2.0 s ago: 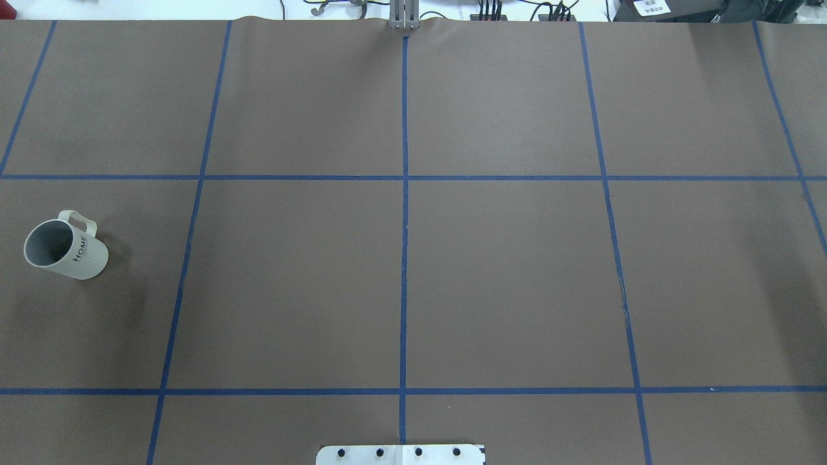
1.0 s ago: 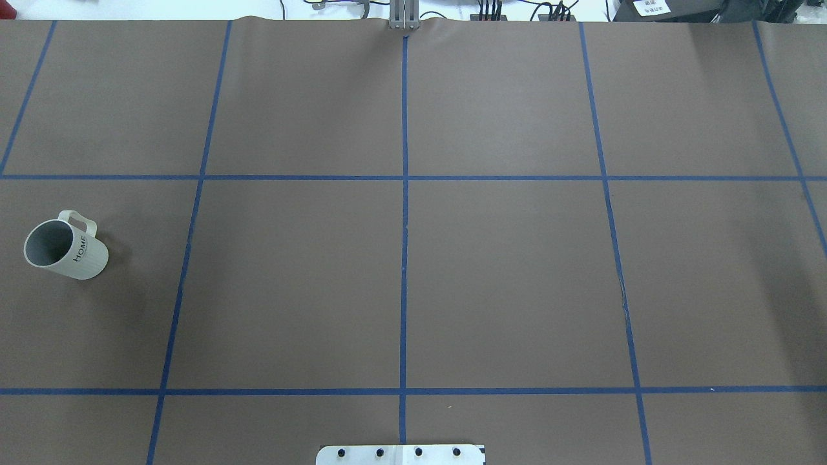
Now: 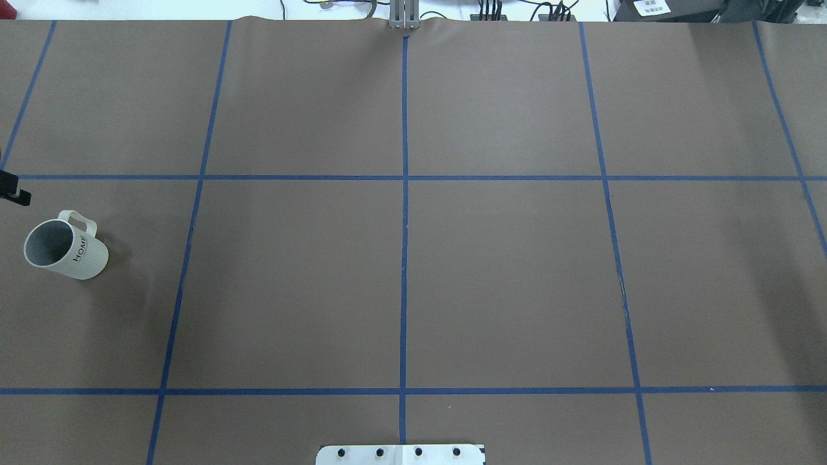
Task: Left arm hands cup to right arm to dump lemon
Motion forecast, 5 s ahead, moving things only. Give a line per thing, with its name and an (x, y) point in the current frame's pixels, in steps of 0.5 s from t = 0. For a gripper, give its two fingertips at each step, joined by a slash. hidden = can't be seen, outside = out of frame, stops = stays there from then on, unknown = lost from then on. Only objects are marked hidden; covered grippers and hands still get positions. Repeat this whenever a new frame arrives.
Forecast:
white mug: (66, 247) (66, 247) (66, 246) (68, 246) (65, 207) (108, 126) (186, 78) (291, 70) (341, 67) (369, 77) (395, 89)
robot's left gripper: outside/(30, 200) outside/(42, 231) (18, 258)/(65, 256) (39, 256)/(50, 256) (33, 213)/(35, 213) (69, 130)/(71, 129) (148, 79)/(151, 77) (262, 77)/(263, 76) (313, 74)/(315, 73) (340, 85)/(341, 84) (369, 92)/(371, 90)
robot's right gripper: outside outside outside outside outside outside (787, 133)/outside (635, 103)/(680, 86) (498, 135)/(545, 111) (450, 157)/(498, 128) (437, 175)/(485, 142)

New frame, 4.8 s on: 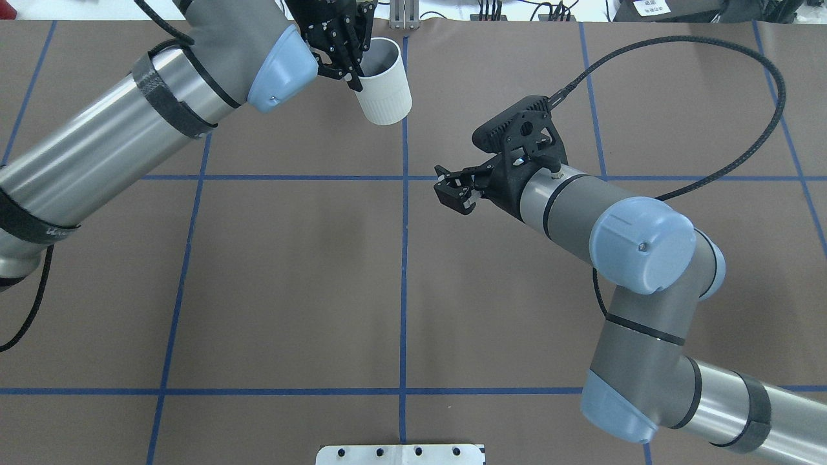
white mug: (382, 81) (414, 100) (436, 118) (449, 134) (456, 142) (459, 146) (461, 150) (457, 150) (477, 146) hidden hidden
robot's left gripper: (358, 88)/(360, 87) (390, 104)/(391, 103) (411, 123)/(413, 121) (423, 139)/(424, 138) (431, 148)/(432, 147) (437, 158)/(439, 156) (438, 159)/(439, 157) (422, 162)/(454, 135) (394, 139)/(443, 97) (363, 124)/(409, 81) (346, 130)/(391, 88)
robot's right gripper: (440, 169)/(488, 137) (436, 177)/(484, 144) (436, 177)/(484, 144) (435, 177)/(483, 144) (435, 177)/(483, 143) (436, 177)/(484, 143) (436, 177)/(483, 145) (436, 177)/(479, 149) (449, 173)/(492, 146) (576, 145)/(624, 123) (734, 134)/(788, 120)

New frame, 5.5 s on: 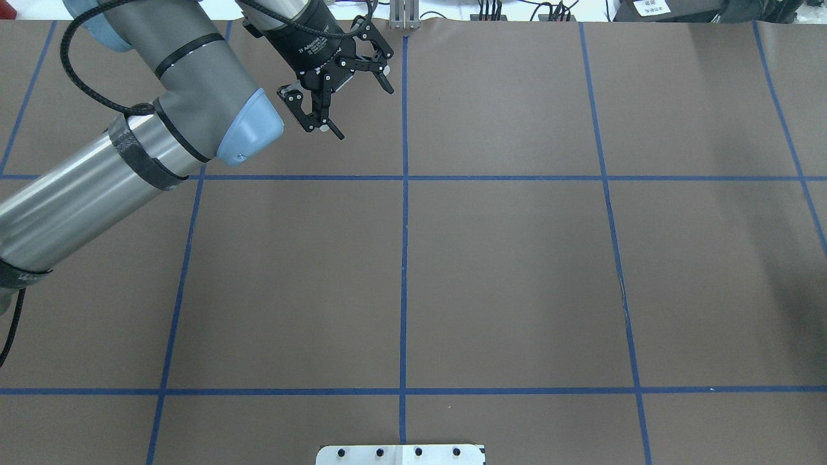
robot's left gripper: (343, 134)/(387, 93) (344, 135)/(388, 94) (342, 133)/(387, 91) (342, 131)/(387, 89) (339, 124)/(383, 82) (341, 119)/(385, 77) (345, 113)/(390, 70) (345, 105)/(391, 60) (350, 101)/(396, 56) (356, 98)/(403, 52) (362, 94)/(410, 47)

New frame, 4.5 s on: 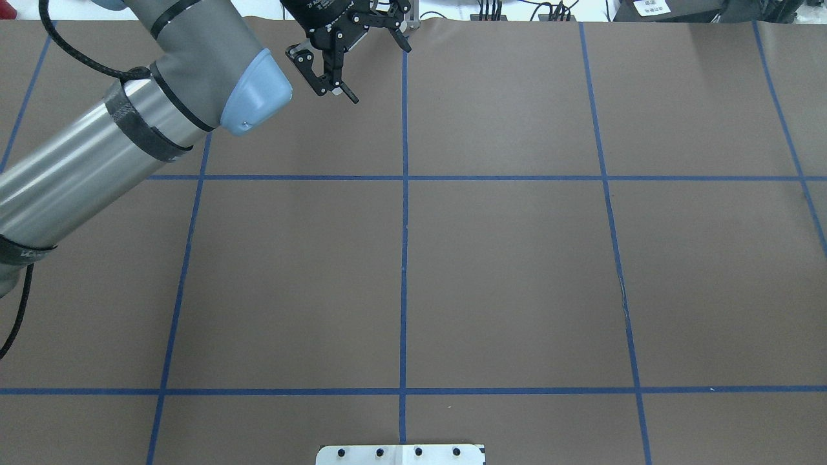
white mug: hidden hidden hidden hidden hidden hidden hidden hidden hidden (730, 21) (635, 51)
robot's right gripper: outside outside outside outside outside outside outside outside outside (742, 36)/(797, 16) (596, 74)/(647, 50)

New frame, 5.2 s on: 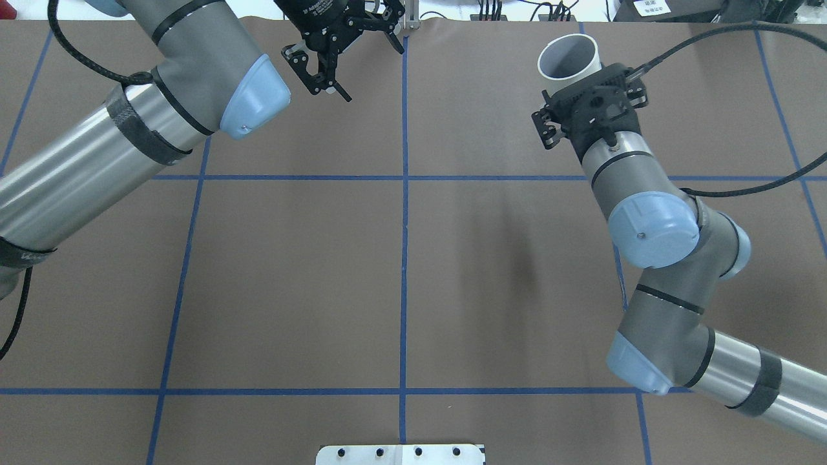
white mug: (572, 71) (527, 88) (493, 98) (477, 104) (470, 108) (469, 108) (468, 108) (468, 108) (468, 108) (467, 106) (458, 96)
robot's left gripper: (350, 96)/(397, 53) (355, 102)/(403, 60) (371, 108)/(420, 66) (390, 118)/(441, 76) (408, 123)/(459, 84) (415, 123)/(460, 88) (423, 129)/(460, 101) (433, 131)/(457, 113) (436, 129)/(452, 116) (443, 125)/(445, 123) (435, 113)/(438, 111)
robot's right gripper: (550, 91)/(599, 67) (502, 110)/(550, 85) (471, 120)/(518, 94) (456, 125)/(503, 99) (452, 130)/(498, 104) stops

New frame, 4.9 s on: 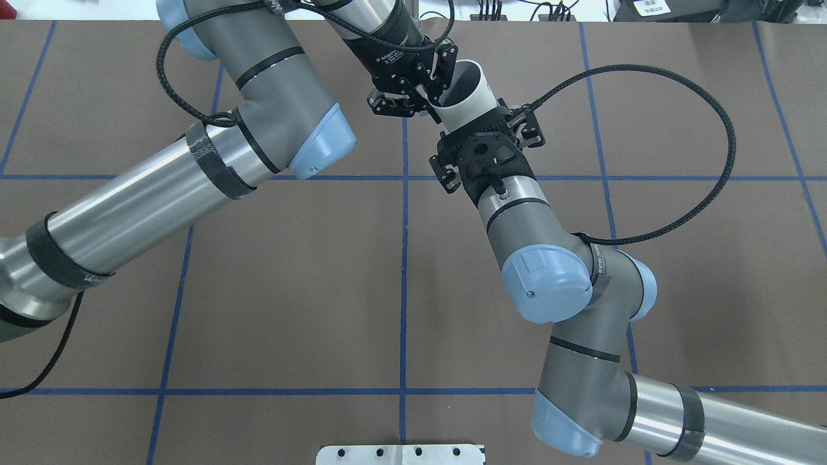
white mug: (464, 99) (412, 68) (360, 37) (301, 15) (203, 32) (106, 50) (55, 122) (51, 179) (58, 216) (62, 232) (62, 232)
robot's left gripper: (438, 116)/(440, 114) (405, 78)/(407, 76) (355, 39)/(358, 37) (272, 10)/(274, 8) (165, 4)/(167, 3) (75, 51)/(78, 50) (26, 122)/(29, 122) (23, 184)/(26, 184) (34, 223)/(36, 222) (24, 233)/(50, 231) outside/(50, 223)
robot's right gripper: (446, 133)/(499, 104) (447, 134)/(499, 104) (452, 131)/(504, 100) (483, 110)/(532, 78) (559, 93)/(608, 67) (653, 102)/(705, 88) (738, 143)/(789, 135) (774, 176)/outside (783, 184)/outside (786, 188)/outside outside

